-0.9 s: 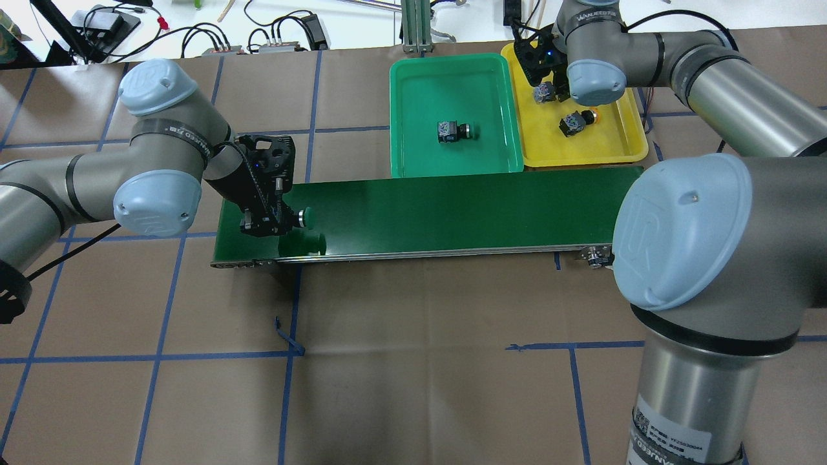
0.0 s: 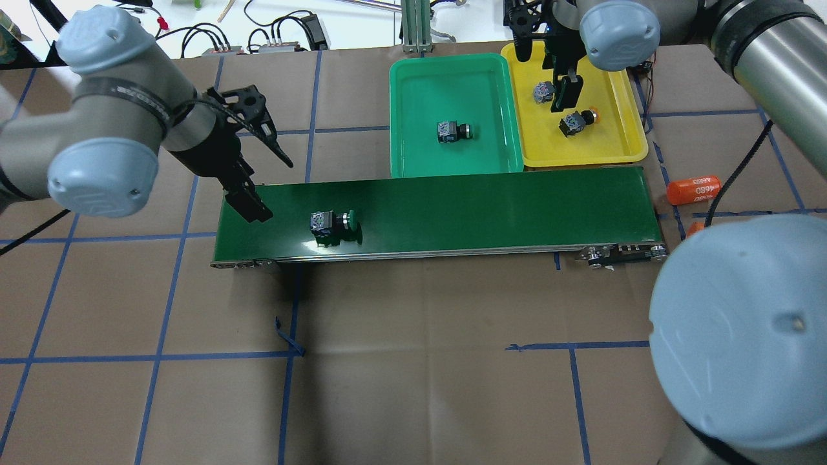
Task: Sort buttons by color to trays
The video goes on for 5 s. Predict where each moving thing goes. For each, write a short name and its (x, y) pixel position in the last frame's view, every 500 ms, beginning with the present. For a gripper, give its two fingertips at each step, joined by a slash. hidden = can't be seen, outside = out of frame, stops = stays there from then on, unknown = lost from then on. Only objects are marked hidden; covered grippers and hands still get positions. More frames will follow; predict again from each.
green push button: (333, 223) (356, 221) (390, 220) (402, 218) hidden hidden hidden hidden hidden hidden (455, 102)
robot's left gripper: (240, 171)/(263, 209) (199, 156)/(245, 178) (201, 160)/(262, 160) (211, 161)/(276, 153) (210, 160)/(275, 151) (207, 159)/(273, 149) (204, 158)/(269, 148) stops
robot's right gripper: (553, 115)/(545, 74) (534, 175)/(528, 131) (489, 203)/(490, 157) (438, 225)/(441, 180) (438, 244)/(434, 200) (457, 238)/(454, 203) (490, 209)/(488, 190) (485, 144)/(483, 123) (459, 96)/(458, 77) (448, 96)/(447, 76) (453, 93)/(452, 51)

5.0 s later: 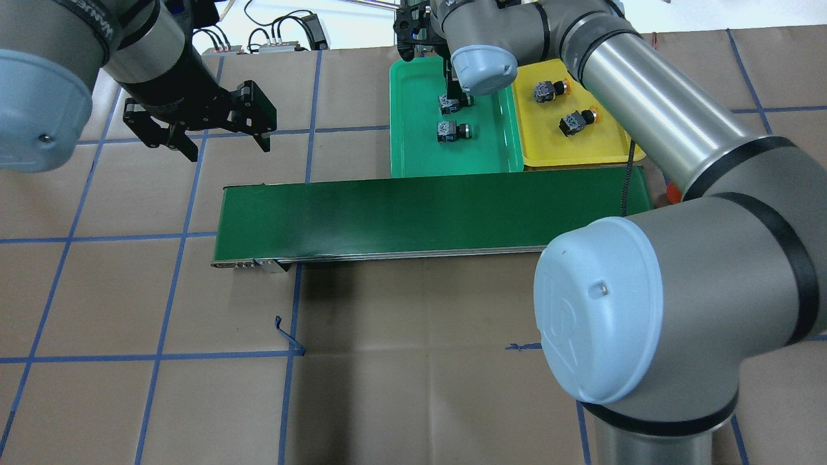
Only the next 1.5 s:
robot's right gripper: (453, 93)/(452, 51) (486, 101)/(507, 61) (553, 126)/(606, 98) (574, 149)/(643, 133)

